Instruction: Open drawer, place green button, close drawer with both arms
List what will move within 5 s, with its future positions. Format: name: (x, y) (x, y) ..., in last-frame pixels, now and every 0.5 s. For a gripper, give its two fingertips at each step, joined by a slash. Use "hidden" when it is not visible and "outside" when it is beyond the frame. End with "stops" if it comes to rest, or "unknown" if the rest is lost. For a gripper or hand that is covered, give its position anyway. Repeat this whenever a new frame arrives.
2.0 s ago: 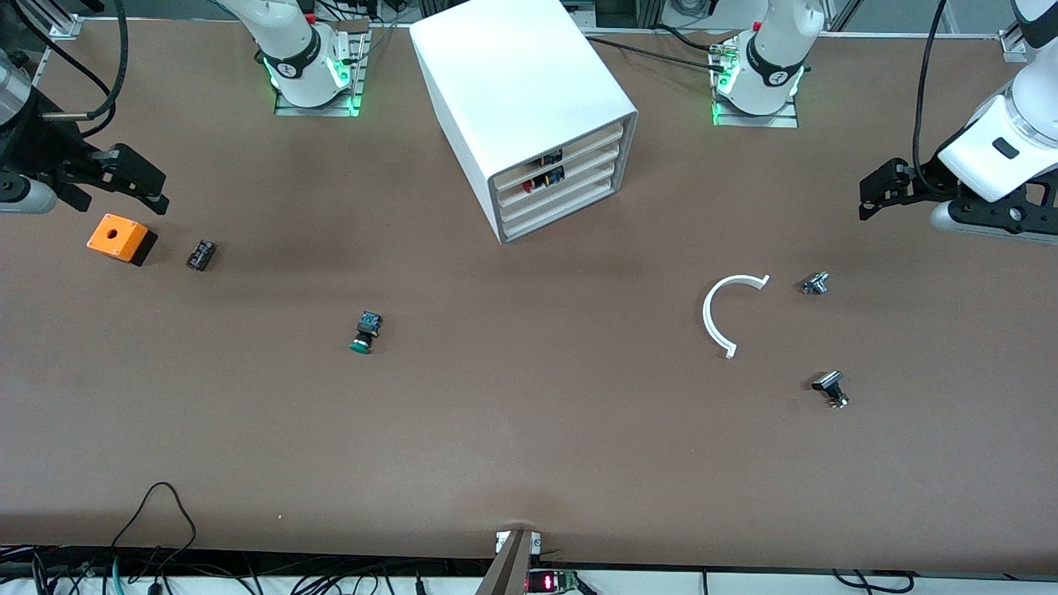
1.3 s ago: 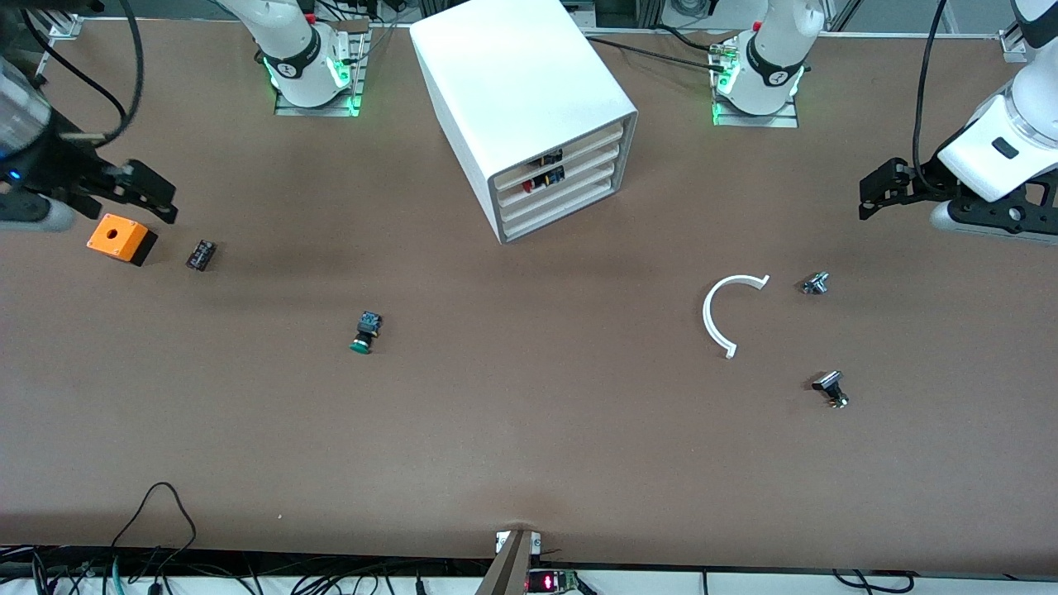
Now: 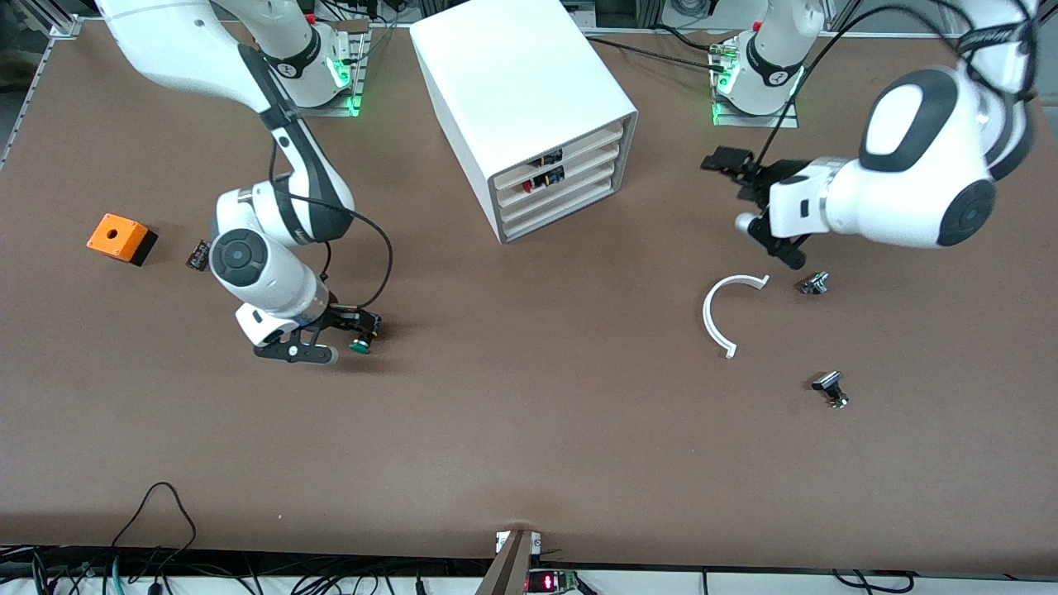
green push button: (365, 332) (365, 332) (365, 332) (364, 334) (364, 338) (368, 340) (415, 328) (496, 295) (550, 271) (569, 257) (584, 247)
white drawer: (527, 157) (527, 157) (527, 157) (527, 157) (527, 157) (527, 157) (554, 191) (566, 210) stops
robot's left gripper: (706, 162)/(739, 190) (627, 195)/(650, 222) (597, 203)/(608, 227) (573, 187)/(578, 204) (567, 181)/(571, 195) (567, 187)/(568, 191) (594, 224)/(595, 228) (606, 247)/(608, 251) (623, 256)/(630, 275) (664, 266)/(680, 287) (697, 267)/(727, 279)
robot's right gripper: (316, 326)/(361, 331) (344, 329)/(387, 335) (347, 329)/(388, 334) (359, 332)/(377, 335) (352, 335)/(370, 338) (366, 330)/(385, 338) (414, 320)/(432, 332) (499, 287)/(515, 302) (556, 263)/(569, 278) (581, 242)/(591, 257) (586, 240)/(595, 255)

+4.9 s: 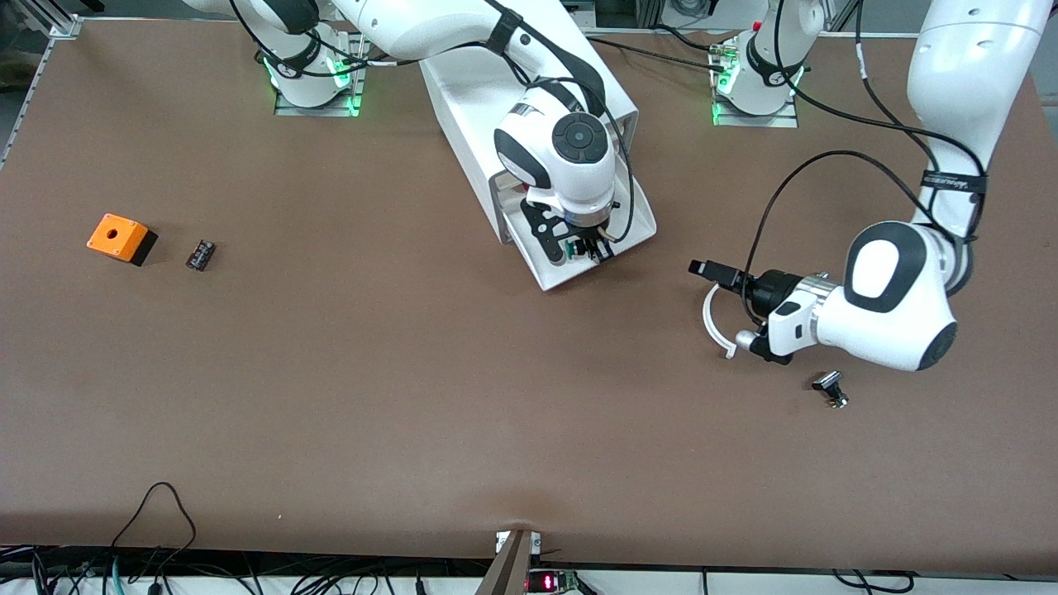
green push button: (584, 246) (586, 248) (587, 250) (587, 250) (587, 250) (587, 250) (573, 227) (558, 204) (552, 193) stops
white drawer: (567, 212) (567, 212) (567, 212) (567, 212) (567, 212) (567, 212) (553, 190) (536, 169) (529, 159) stops
robot's left gripper: (691, 266)/(718, 280) (716, 281)/(759, 277) (749, 297)/(800, 292) (694, 315)/(742, 308) (629, 305)/(670, 294) (596, 282)/(635, 271) (580, 249)/(620, 242) (563, 225)/(602, 218) (556, 208)/(596, 203) (555, 210)/(595, 204) (606, 254)/(651, 246)
robot's right gripper: (585, 240)/(594, 255) (584, 236)/(599, 263) (538, 257)/(571, 291) (370, 295)/(419, 320) (215, 306)/(275, 308) (143, 277)/(207, 273) (128, 259)/(195, 257) (131, 256)/(196, 255) (122, 248)/(187, 248) (120, 248)/(186, 247) (113, 247)/(181, 245)

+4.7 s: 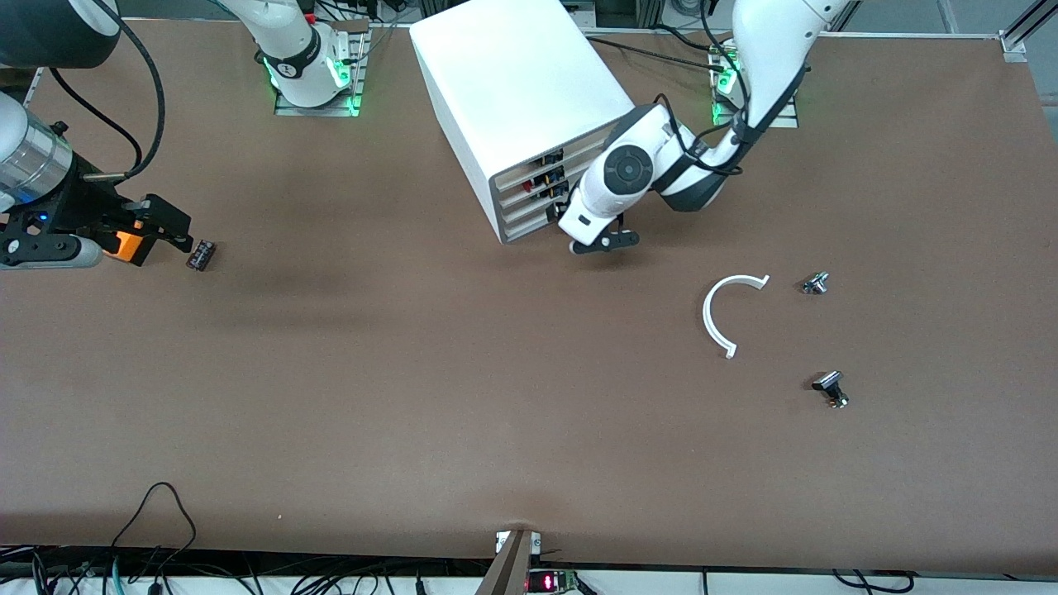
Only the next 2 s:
robot's left gripper: (558, 217)/(599, 210) (642, 266)/(690, 260) (749, 275)/(808, 280) (859, 260)/(928, 267) (885, 233)/(953, 236)

